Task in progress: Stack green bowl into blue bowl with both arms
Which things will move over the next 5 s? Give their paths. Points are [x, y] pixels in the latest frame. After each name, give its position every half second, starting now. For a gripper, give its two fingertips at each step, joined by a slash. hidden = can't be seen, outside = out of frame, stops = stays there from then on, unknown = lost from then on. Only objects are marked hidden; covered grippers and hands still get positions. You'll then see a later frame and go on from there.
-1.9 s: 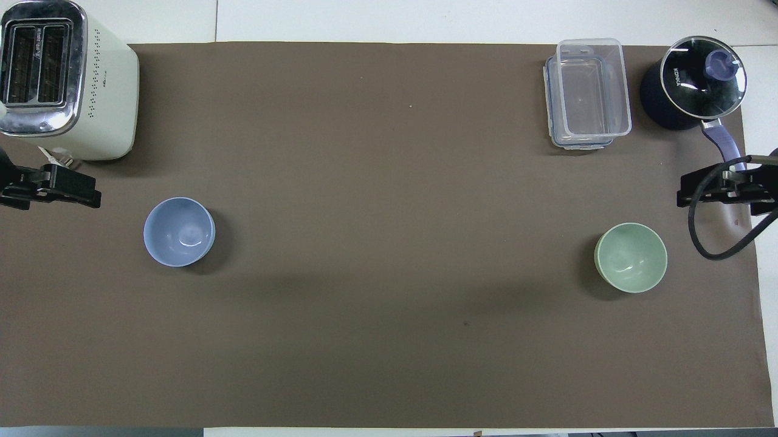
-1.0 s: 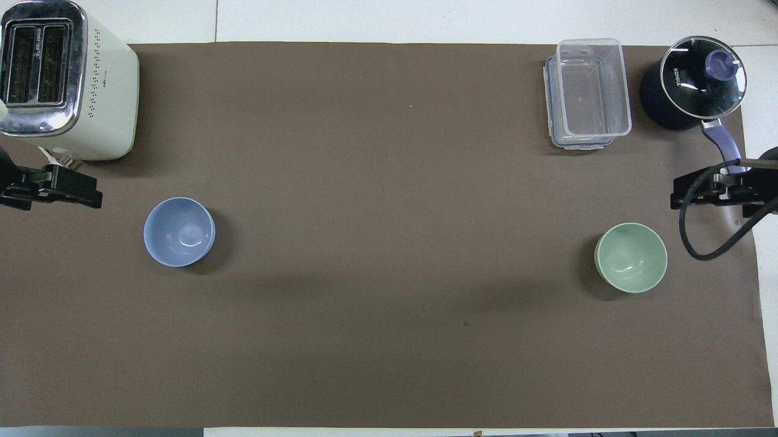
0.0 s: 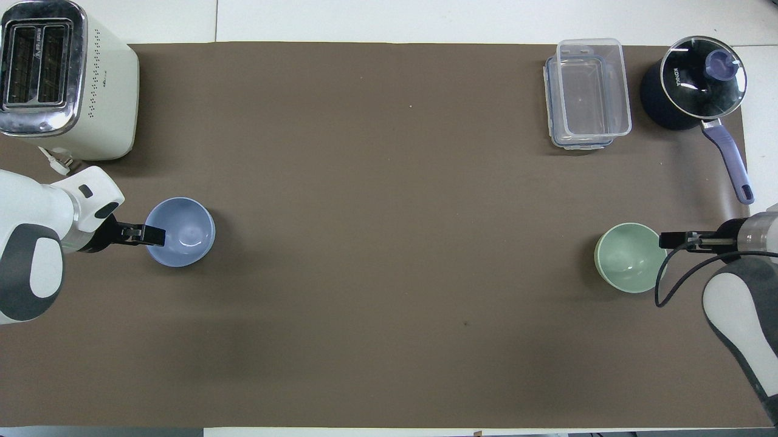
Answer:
blue bowl: [180, 232] [180, 232] [182, 233] [206, 214] [317, 208] [393, 244] [395, 248] [396, 250] [396, 250] hidden hidden
green bowl: [631, 257] [631, 257] [632, 257] [636, 256] [646, 245] [624, 229] [560, 240] [506, 245] [442, 244] [401, 252] [395, 251]
robot's left gripper: [157, 238]/[111, 236] [170, 234]/[131, 230] [161, 232]/[148, 230] [154, 219]/[151, 219] [289, 213]/[287, 213] [360, 245]/[357, 245] [365, 250]/[361, 250] [353, 234]/[311, 241] [191, 195]/[140, 202] [97, 209]/[34, 210] [96, 204]/[33, 205]
robot's right gripper: [713, 243]/[664, 241] [685, 257]/[642, 254] [678, 262]/[645, 264] [667, 257]/[665, 257] [682, 241]/[680, 241] [667, 223]/[665, 223] [601, 235]/[599, 235] [543, 241]/[541, 241] [470, 236]/[467, 236] [435, 243]/[433, 244] [428, 244]/[426, 244]

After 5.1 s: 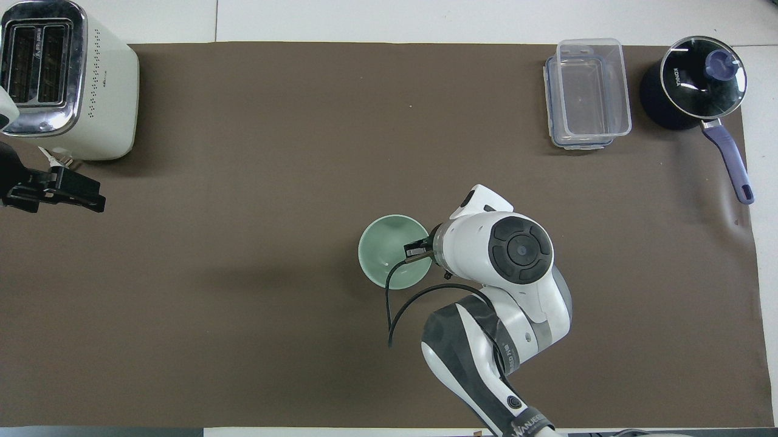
robot's right gripper: [429, 243]/[427, 244] [429, 242]/[427, 243] [440, 236]/[416, 242] [522, 210]/[474, 213] [622, 193]/[570, 186] [668, 178]/[608, 172] [698, 178]/[633, 171] [698, 182]/[632, 175] [702, 190]/[635, 185] [711, 191]/[644, 183] [713, 191]/[647, 183]

